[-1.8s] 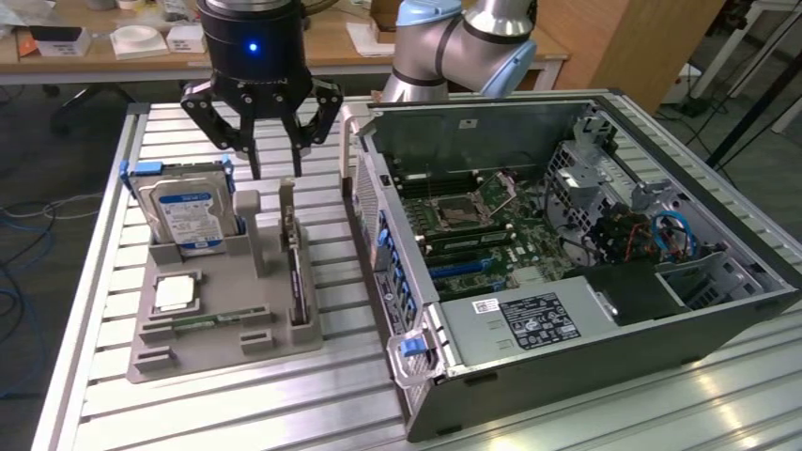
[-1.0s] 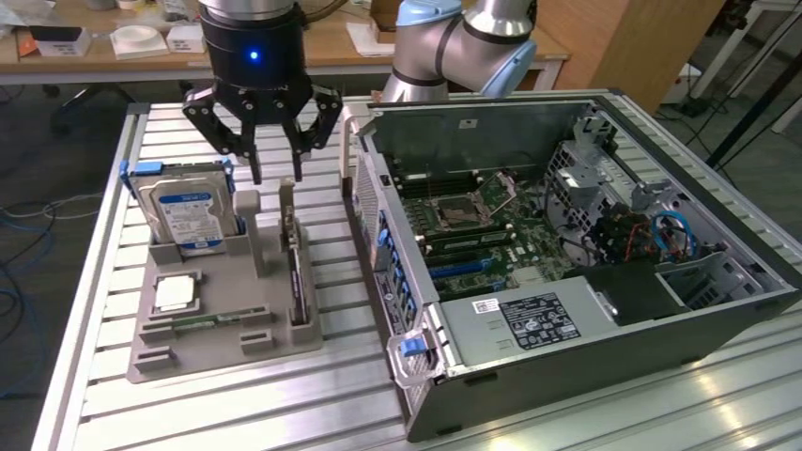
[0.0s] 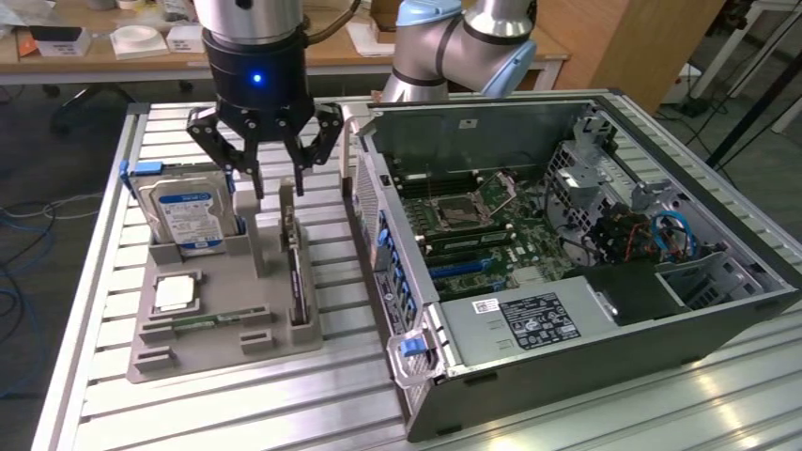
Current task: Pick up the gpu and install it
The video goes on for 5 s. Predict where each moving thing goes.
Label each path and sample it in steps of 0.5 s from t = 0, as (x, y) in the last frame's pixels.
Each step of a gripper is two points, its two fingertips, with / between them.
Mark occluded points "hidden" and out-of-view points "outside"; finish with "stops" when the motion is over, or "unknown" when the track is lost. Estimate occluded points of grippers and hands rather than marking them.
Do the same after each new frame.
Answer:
gripper: (298, 191)/(262, 194) (298, 194)/(263, 197) (299, 195)/(263, 197) (299, 200)/(264, 202) (300, 206)/(265, 209) (300, 214)/(266, 216) (303, 219)/(269, 222) (304, 225)/(270, 228) (305, 231)/(271, 234) (307, 238)/(273, 241) (308, 245)/(275, 248)

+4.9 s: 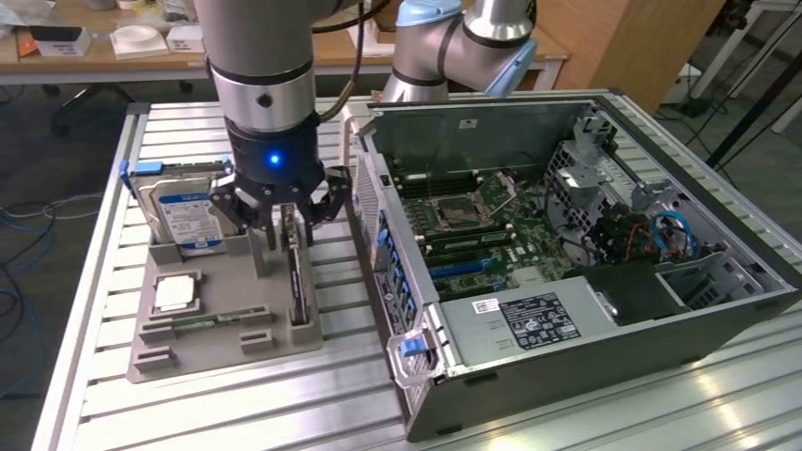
gripper: (308, 243)/(275, 246) (309, 250)/(276, 253) (310, 254)/(277, 257) (310, 256)/(277, 259) (310, 260)/(278, 264) (310, 265)/(278, 268) (311, 269)/(279, 273) stops

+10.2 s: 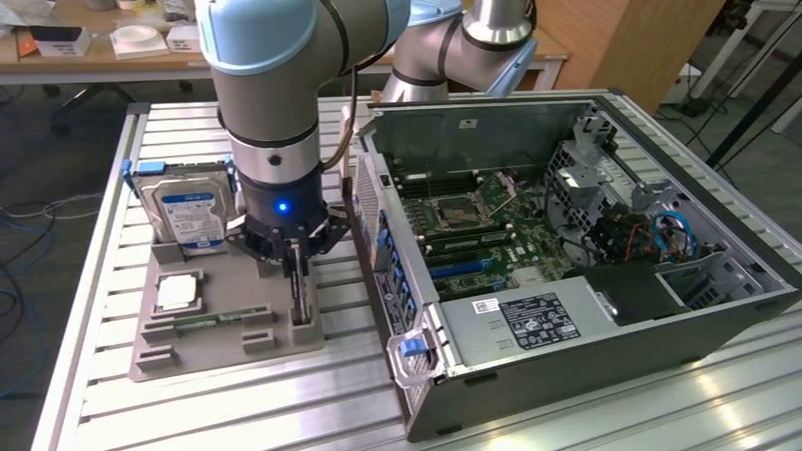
graphics card: (296, 264) (296, 264) (296, 264) (296, 264) (296, 264) (296, 264) (296, 262) (295, 257) (294, 252) (293, 244) (291, 235)
gripper: (303, 272)/(289, 273) (303, 272)/(289, 273) (303, 272)/(289, 273) (303, 272)/(289, 273) (303, 272)/(289, 273) (303, 271)/(289, 273) (302, 269)/(289, 271) (302, 263)/(288, 265) (301, 256)/(287, 257) (300, 247)/(286, 248) (300, 238)/(285, 240)

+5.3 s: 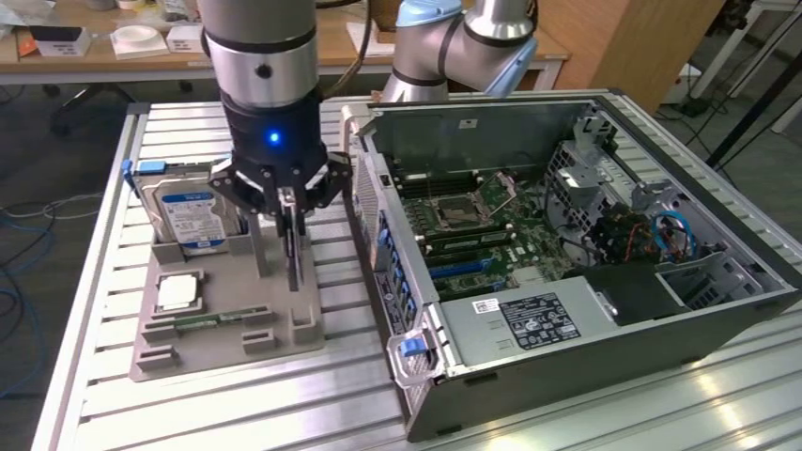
graphics card: (291, 228) (290, 217) (289, 207) (287, 197) (286, 185) (285, 173) (284, 163) (283, 155) (284, 148) (293, 147) (302, 146)
gripper: (299, 231)/(284, 232) (298, 219)/(282, 220) (297, 208)/(281, 210) (296, 197)/(280, 198) (295, 184)/(278, 185) (293, 169)/(276, 170) (292, 155)/(274, 156) (292, 145)/(273, 146) (292, 145)/(274, 146) (300, 145)/(281, 145) (309, 144)/(291, 145)

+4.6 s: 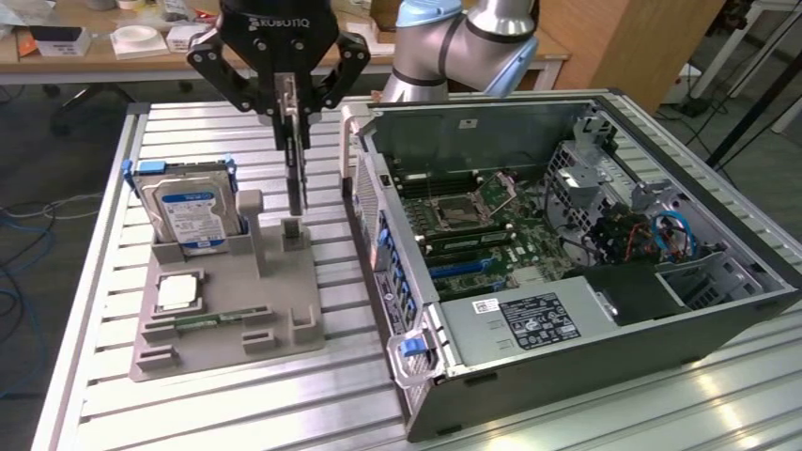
graphics card: (294, 147) (304, 146) (316, 145) (330, 144) (344, 143) (357, 143) (369, 142) (381, 142) (393, 142) (404, 142) (415, 141)
gripper: (302, 145)/(284, 145) (311, 144)/(293, 145) (322, 143)/(304, 144) (335, 142)/(317, 143) (348, 141)/(331, 142) (360, 140)/(343, 141) (371, 139)/(355, 140) (383, 139)/(366, 139) (394, 138)/(378, 138) (405, 137)/(389, 138) (415, 136)/(399, 137)

